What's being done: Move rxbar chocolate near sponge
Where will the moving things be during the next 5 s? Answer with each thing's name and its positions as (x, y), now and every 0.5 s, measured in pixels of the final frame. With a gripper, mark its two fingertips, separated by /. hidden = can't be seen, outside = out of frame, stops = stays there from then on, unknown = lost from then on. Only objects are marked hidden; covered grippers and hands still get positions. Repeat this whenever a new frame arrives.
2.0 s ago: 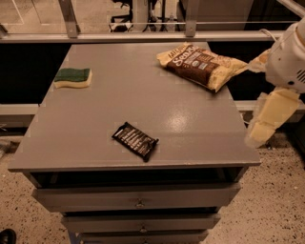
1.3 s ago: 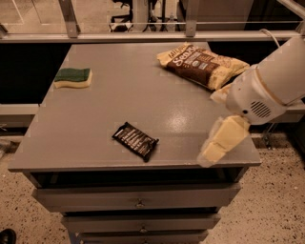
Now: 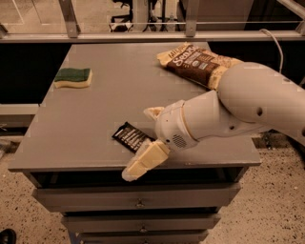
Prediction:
robot gripper with yellow fingers: (126, 177)/(145, 112) (127, 166)/(141, 119) (128, 155)/(137, 125) (130, 148)/(136, 129) (133, 139)/(136, 129) (133, 125)/(134, 121) (126, 107)/(127, 103) (124, 107)/(125, 103) (127, 126)/(137, 90) (129, 149)/(148, 83) (129, 153)/(146, 95)

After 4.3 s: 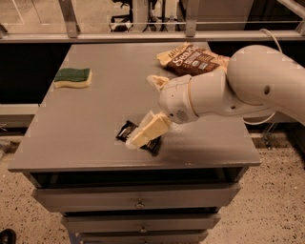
black rxbar chocolate bar: (139, 137) (139, 137) (139, 137) (139, 135) (140, 133) (134, 123) (125, 113) (116, 100) (105, 94) (95, 93) (90, 93)
robot gripper with yellow fingers: (129, 145)/(148, 78) (129, 153)/(147, 91) (128, 152)/(143, 102) (129, 142)/(137, 116) (131, 137)/(135, 122) (125, 120)/(127, 116) (117, 110)/(118, 106) (107, 96)/(109, 92) (97, 91)/(98, 87) (86, 90)/(88, 86) (82, 93)/(83, 80)

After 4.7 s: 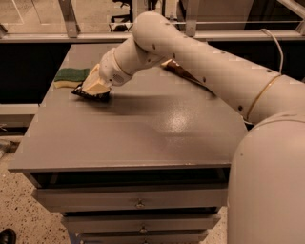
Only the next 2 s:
robot gripper with yellow fingers: (83, 89)/(84, 85) (82, 95)/(83, 78) (81, 102)/(81, 71) (94, 104)/(97, 50) (113, 98)/(120, 41)

